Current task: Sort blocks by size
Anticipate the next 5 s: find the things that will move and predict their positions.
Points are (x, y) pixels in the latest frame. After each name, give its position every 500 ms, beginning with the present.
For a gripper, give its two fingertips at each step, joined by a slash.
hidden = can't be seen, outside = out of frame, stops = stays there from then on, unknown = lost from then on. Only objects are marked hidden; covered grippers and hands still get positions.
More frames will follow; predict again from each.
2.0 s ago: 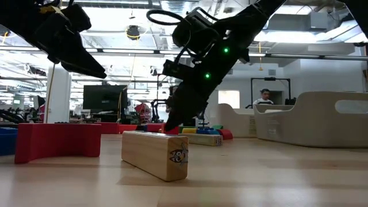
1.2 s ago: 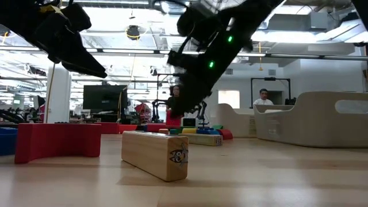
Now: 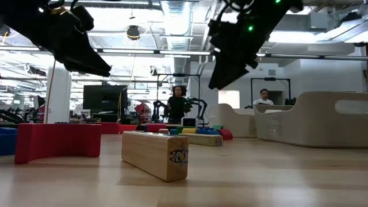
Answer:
blue notched block: (208, 133) (208, 133) (208, 133) (208, 133) (208, 133) (208, 133) (210, 133) (210, 133) (212, 134) (216, 134) (217, 135)
red half-round block: (224, 135) (224, 135) (224, 135) (224, 135) (224, 135) (226, 135) (231, 135) stops
robot's left gripper: (110, 74)/(111, 70) (120, 57)/(120, 52) (122, 53)/(121, 50) (117, 61)/(116, 56) (114, 66)/(112, 62) (113, 67)/(111, 63) (113, 68)/(111, 64) (112, 69)/(110, 65) (105, 57)/(102, 51) (94, 46)/(89, 37) (94, 46)/(89, 37)
robot's right gripper: (209, 88)/(217, 88) (188, 105)/(198, 104) (182, 110)/(191, 108) (173, 116)/(179, 115) (178, 125)/(186, 121) (182, 137)/(188, 132) (180, 114)/(182, 113) (180, 115)/(181, 113) (179, 124)/(182, 120) (184, 136)/(186, 130) (183, 134)/(184, 130)

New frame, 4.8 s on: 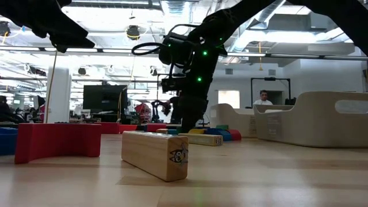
dark green block: (186, 131) (189, 125) (224, 84) (235, 81) hidden hidden hidden hidden hidden hidden hidden
yellow half-round block: (196, 133) (196, 133) (196, 133) (196, 133) (196, 133) (196, 133) (196, 133) (197, 133) (197, 133) (199, 133) (213, 116)
blue notched block: (217, 135) (217, 135) (217, 135) (217, 135) (217, 135) (217, 135) (217, 135) (217, 135) (217, 135) (225, 135) (229, 135)
robot's left gripper: (94, 46)/(89, 37) (94, 46)/(89, 38) (91, 52)/(87, 44) (96, 48)/(92, 37) (99, 53)/(95, 45) (102, 49)/(99, 41) (102, 49)/(99, 41) (100, 52)/(97, 44) stops
robot's right gripper: (183, 135)/(184, 130) (184, 126)/(184, 123) (222, 86)/(220, 85) (237, 62)/(237, 59) (232, 100)/(236, 97) (204, 78)/(204, 75) (206, 117)/(197, 109) (204, 128)/(193, 120) (205, 136)/(193, 129) (204, 138)/(197, 134) (199, 110)/(194, 106)

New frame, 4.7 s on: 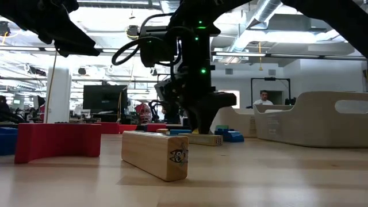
yellow half-round block: (200, 133) (222, 105) (244, 76) hidden hidden hidden hidden hidden hidden hidden hidden
blue notched block: (229, 135) (229, 135) (229, 135) (229, 135) (229, 135) (227, 135) (222, 134) (218, 133) (216, 132) (216, 131) (214, 135)
robot's right gripper: (202, 135)/(196, 131) (211, 89)/(207, 87) (241, 79)/(238, 77) (238, 104)/(239, 99) (226, 87)/(232, 87) (228, 127)/(235, 124) (215, 130)/(223, 128) (211, 129)/(215, 127) (211, 128)/(211, 127) (212, 126)/(212, 125) (208, 111)/(209, 111)

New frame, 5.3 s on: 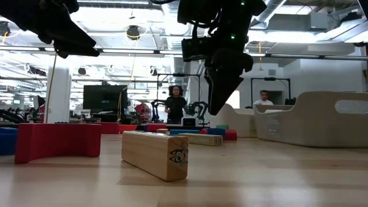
blue notched block: (214, 135) (214, 135) (214, 135) (215, 135) (218, 131) (224, 90) (230, 85) hidden hidden hidden hidden
robot's right gripper: (212, 113)/(210, 111) (215, 123)/(212, 118) (215, 137)/(211, 130) (215, 142)/(212, 136) (220, 139)/(215, 132) (221, 93)/(219, 89) (229, 88)/(232, 83) (229, 91)/(233, 86) (225, 93)/(224, 89) (228, 114)/(227, 111) (218, 116)/(231, 116)

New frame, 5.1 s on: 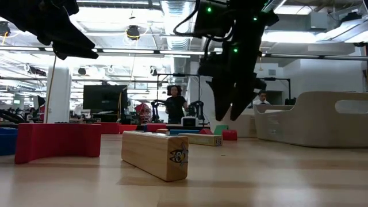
red half-round block: (229, 135) (229, 135) (228, 135) (227, 135) (225, 135) (227, 136) (227, 136) (227, 136) (226, 136) (219, 136) (219, 136)
robot's left gripper: (98, 56)/(95, 48) (97, 56)/(94, 48) (97, 58)/(94, 49) (97, 58)/(94, 49) (97, 58)/(93, 49) (97, 57)/(94, 49) (99, 55)/(96, 46) (99, 64)/(97, 56) (99, 66)/(97, 59) stops
robot's right gripper: (218, 118)/(233, 118) (219, 133)/(235, 129) (220, 140)/(231, 135) (224, 143)/(229, 139) (224, 133)/(226, 132) (234, 125)/(230, 123) (244, 123)/(221, 115) (233, 122)/(213, 115) (236, 139)/(215, 131) (231, 139)/(227, 138) (231, 125)/(222, 122)

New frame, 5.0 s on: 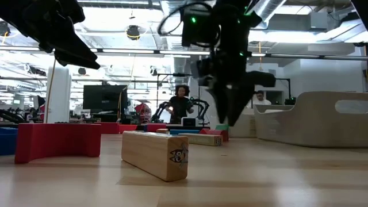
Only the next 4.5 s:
red half-round block: (219, 136) (219, 136) (220, 136) (216, 133) (225, 110) (240, 102) (236, 94) hidden hidden hidden
robot's right gripper: (231, 125)/(222, 122) (230, 139)/(212, 132) (218, 140)/(206, 136) (213, 135)/(205, 131) (232, 113)/(225, 112) (238, 104)/(233, 102) (233, 99)/(231, 95) (213, 92)/(213, 87) (188, 111)/(195, 109) (196, 132)/(200, 127)

